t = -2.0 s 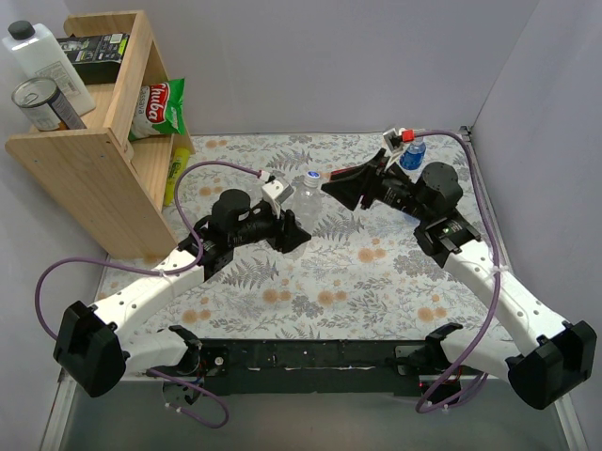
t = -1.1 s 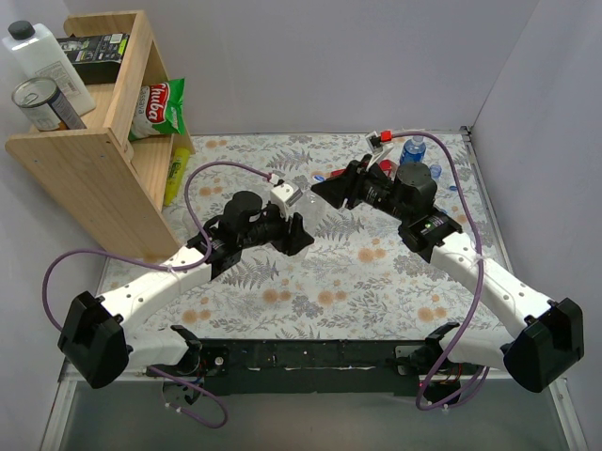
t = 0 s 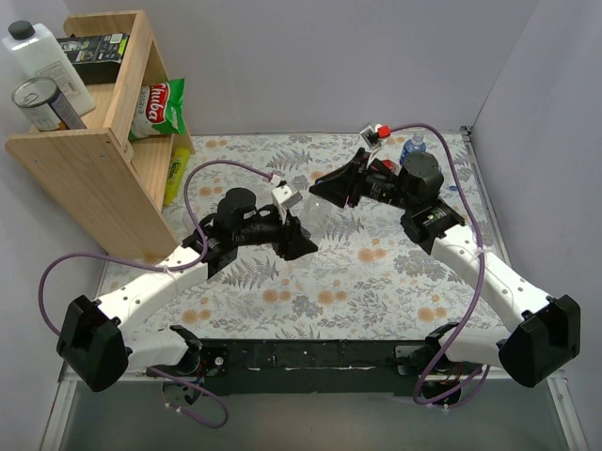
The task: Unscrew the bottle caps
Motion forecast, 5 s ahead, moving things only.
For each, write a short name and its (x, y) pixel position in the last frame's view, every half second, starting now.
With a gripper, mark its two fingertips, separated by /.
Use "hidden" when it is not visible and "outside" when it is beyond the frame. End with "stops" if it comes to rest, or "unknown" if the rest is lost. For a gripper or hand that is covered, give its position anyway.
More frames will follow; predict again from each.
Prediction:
clear plastic bottle: (311, 222) (312, 242) (303, 218) (302, 217) (304, 217) (305, 218) (307, 219) (311, 223) (317, 231) (315, 227) (300, 211)
blue and white bottle cap: (320, 182) (325, 199) (312, 176) (311, 175) (313, 176) (314, 176) hidden hidden hidden hidden hidden
robot's left gripper: (312, 237)/(318, 247) (317, 251)/(317, 263) (304, 226)/(311, 236) (300, 226)/(309, 234) (301, 226)/(310, 235) (303, 230)/(313, 238) (305, 231)/(315, 240) (308, 235)/(317, 244) (325, 249)/(326, 261) (317, 241)/(322, 250) (292, 210)/(301, 217)
robot's right gripper: (310, 187)/(314, 182) (315, 208)/(313, 196) (327, 192)/(335, 174) (316, 185)/(323, 179) (312, 181)/(320, 177) (309, 180)/(317, 177) (303, 179)/(311, 176) (302, 179)/(308, 176) (317, 187)/(318, 179) (346, 172)/(351, 165) (402, 243)/(410, 245)

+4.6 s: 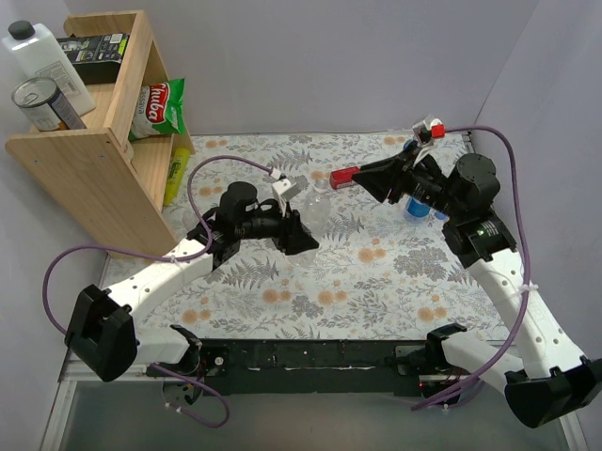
clear plastic bottle: (311, 222) (298, 209) (286, 197) (286, 197) (286, 197) (291, 203) (301, 214) (307, 222) (311, 226) stops
robot's left gripper: (312, 234)/(319, 243) (291, 210)/(301, 217) (289, 209)/(299, 217) (289, 209)/(299, 217) (289, 209)/(299, 217) (292, 212)/(301, 220) (305, 227)/(312, 237) (308, 235)/(315, 244) (312, 238)/(318, 248) (312, 239)/(318, 248) (307, 234)/(321, 252)
robot's right gripper: (354, 173)/(360, 168) (409, 247)/(417, 250) (440, 249)/(448, 254) (448, 247)/(456, 253) (447, 241)/(460, 251) (454, 228)/(467, 237) (423, 151)/(439, 152) (358, 167)/(365, 165) (325, 186)/(333, 184) (314, 192)/(322, 189) (312, 193)/(318, 191)

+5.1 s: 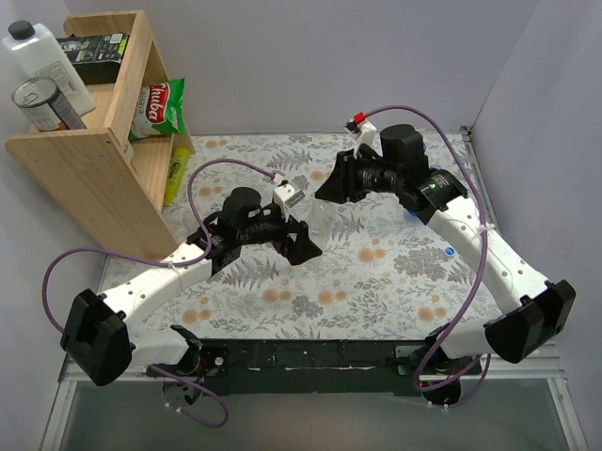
clear plastic bottle: (317, 225) (384, 232) (427, 237) (431, 240) stops
clear plastic bottle: hidden hidden hidden hidden hidden hidden (265, 208) (265, 208) (269, 213) (275, 221) (281, 229)
robot's left gripper: (304, 229)/(322, 251) (292, 210)/(314, 232) (290, 207)/(313, 228) (290, 208)/(313, 228) (290, 208)/(313, 228) (290, 208)/(313, 228) (265, 194)/(289, 204) (253, 194)/(279, 201) (253, 195)/(279, 202) (253, 195)/(279, 202) (270, 203)/(291, 215)
robot's right gripper: (317, 193)/(324, 190) (403, 194)/(415, 193) (426, 207)/(437, 208) (431, 211)/(442, 212) (425, 212)/(453, 214) (432, 206)/(465, 211) (362, 176)/(389, 168) (305, 234)/(322, 224) (295, 234)/(310, 222) (295, 232)/(301, 226) (313, 257)/(319, 251)

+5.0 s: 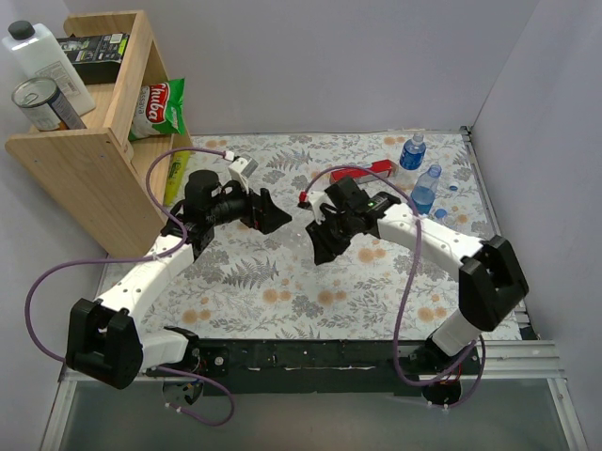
clear plastic bottle: (281, 229) (294, 260) (304, 283) (306, 279) (305, 268) (293, 239) (292, 238) (291, 237) (290, 238) (292, 239) (297, 242)
blue and white bottle cap: hidden hidden hidden hidden (350, 261) (327, 213) (326, 210) hidden hidden hidden hidden
robot's left gripper: (272, 204)/(292, 217) (318, 259)/(317, 283) (324, 280)/(320, 300) (326, 278)/(325, 294) (320, 258)/(327, 274) (298, 222)/(313, 236) (297, 219)/(312, 233) (295, 219)/(311, 233) (294, 218)/(311, 232) (304, 227)/(319, 243) (311, 234)/(318, 249)
robot's right gripper: (316, 262)/(321, 256) (339, 298)/(342, 292) (342, 303)/(345, 298) (345, 297)/(349, 291) (345, 254)/(354, 246) (337, 206)/(347, 206) (320, 198)/(328, 199) (317, 200)/(324, 201) (318, 199)/(321, 200) (317, 200)/(321, 200) (314, 207)/(316, 202)

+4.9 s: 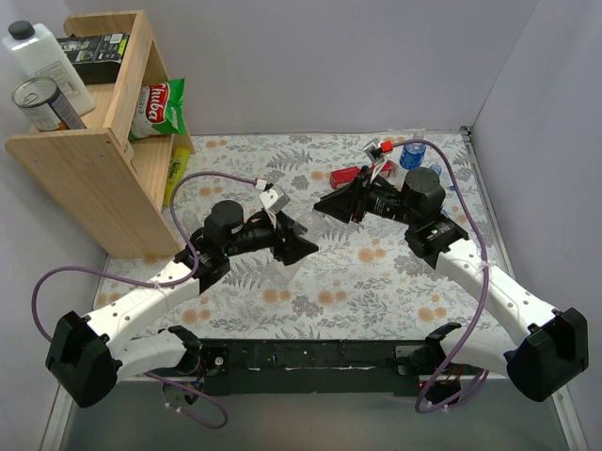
blue and white bottle cap: hidden hidden (311, 198) hidden hidden hidden (322, 208) (314, 200) (308, 195) stops
robot's left gripper: (309, 232)/(319, 246) (316, 244)/(318, 260) (298, 224)/(311, 235) (299, 228)/(313, 239) (302, 229)/(315, 241) (304, 230)/(317, 242) (317, 241)/(319, 256) (304, 226)/(313, 238) (298, 225)/(311, 236) stops
robot's right gripper: (314, 205)/(318, 201) (314, 222)/(315, 208) (313, 196)/(326, 191) (303, 201)/(316, 199) (299, 198)/(310, 196) (302, 197)/(309, 195) (310, 213)/(311, 206) (321, 202)/(333, 189) (311, 198)/(321, 195) (305, 202)/(315, 200) (302, 200)/(312, 199)

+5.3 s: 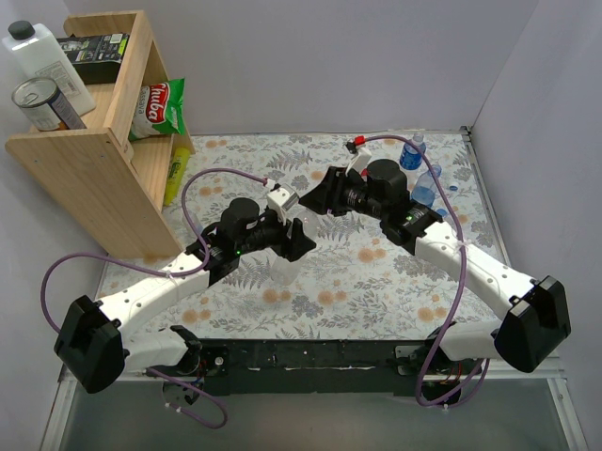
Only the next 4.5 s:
clear plastic bottle: (293, 241) (294, 241) (301, 247) (304, 249) (297, 246) (285, 236) stops
robot's left gripper: (303, 232)/(316, 243) (303, 231)/(316, 243) (316, 236)/(319, 251) (322, 240)/(321, 255) (315, 239)/(320, 250) (292, 217)/(305, 226) (291, 214)/(305, 225) (296, 219)/(310, 232) stops
robot's right gripper: (299, 200)/(309, 199) (299, 198)/(306, 197) (306, 203)/(309, 197) (322, 212)/(322, 204) (331, 193)/(333, 185) (369, 235)/(377, 234) (414, 274)/(422, 279) (436, 277)/(443, 284) (458, 282)/(465, 290) (461, 279)/(468, 287)

